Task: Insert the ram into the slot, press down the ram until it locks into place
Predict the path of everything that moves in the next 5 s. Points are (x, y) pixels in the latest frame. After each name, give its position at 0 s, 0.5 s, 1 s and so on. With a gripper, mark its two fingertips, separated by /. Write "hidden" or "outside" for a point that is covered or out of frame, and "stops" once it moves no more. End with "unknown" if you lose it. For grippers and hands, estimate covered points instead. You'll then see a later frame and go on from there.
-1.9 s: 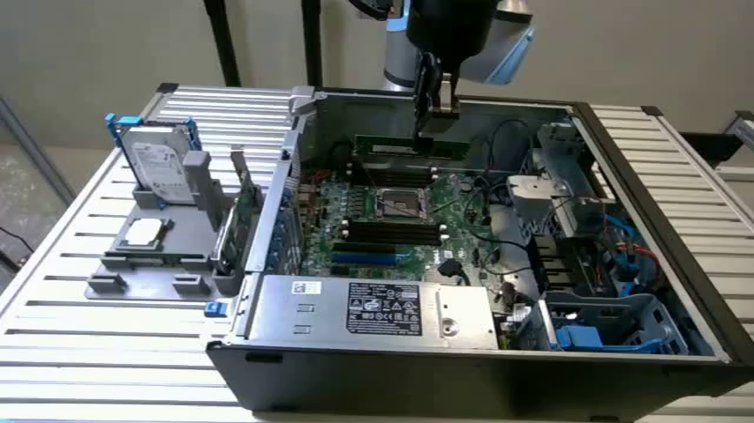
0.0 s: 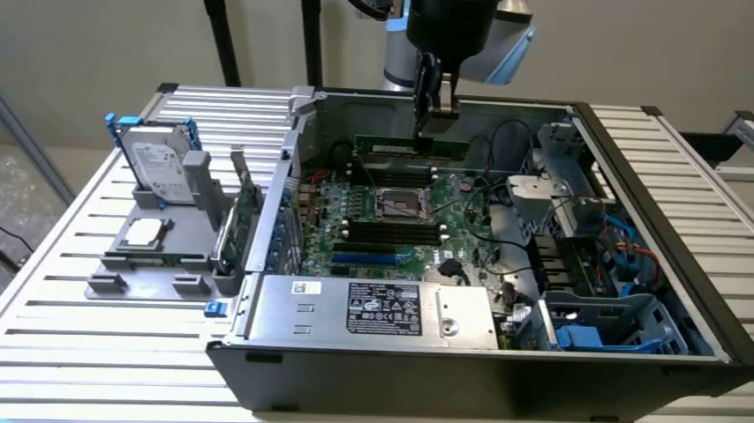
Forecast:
green RAM stick: (411, 148) (411, 148) (411, 149) (411, 150) (410, 156) (409, 162) (408, 168) (406, 174) (405, 180) (405, 186) (404, 192)
robot gripper: (422, 147)/(422, 142) (422, 148)/(422, 143) (422, 149)/(422, 144) (422, 150)/(422, 146) (420, 156)/(420, 152) (419, 163)/(419, 158) (418, 169)/(418, 165) (417, 175)/(417, 170) (416, 182)/(416, 177) (414, 188)/(414, 183) (413, 195)/(413, 189)

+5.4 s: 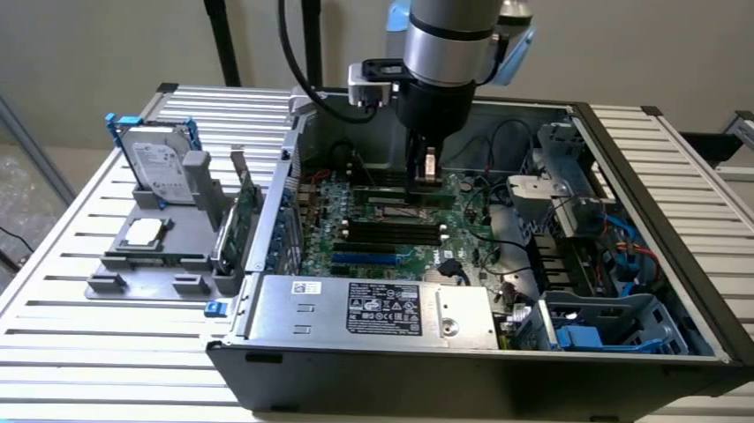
green RAM stick: (403, 196) (402, 204) (401, 210) (400, 216) (398, 221) (398, 225) stops
robot gripper: (412, 200)/(412, 194) (411, 208)/(411, 202) (409, 214)/(409, 208) (408, 219)/(408, 213) (406, 224)/(406, 219) (406, 228)/(406, 222) stops

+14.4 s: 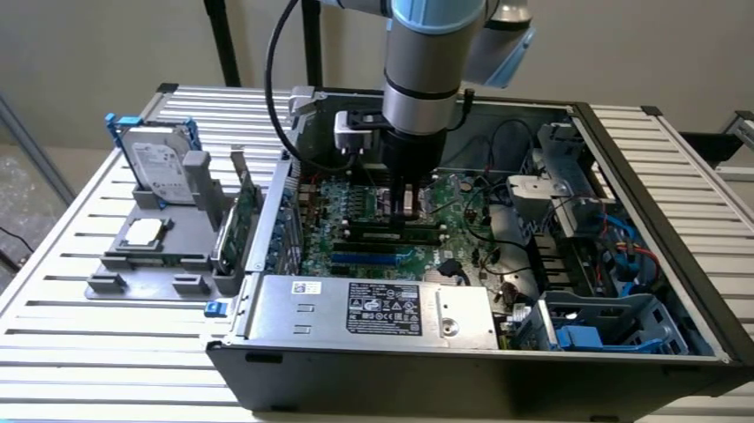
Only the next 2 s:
robot gripper: (396, 229)/(396, 224) (399, 225)/(399, 221) (401, 222)/(401, 217) (404, 218)/(404, 213) (406, 215)/(406, 210)

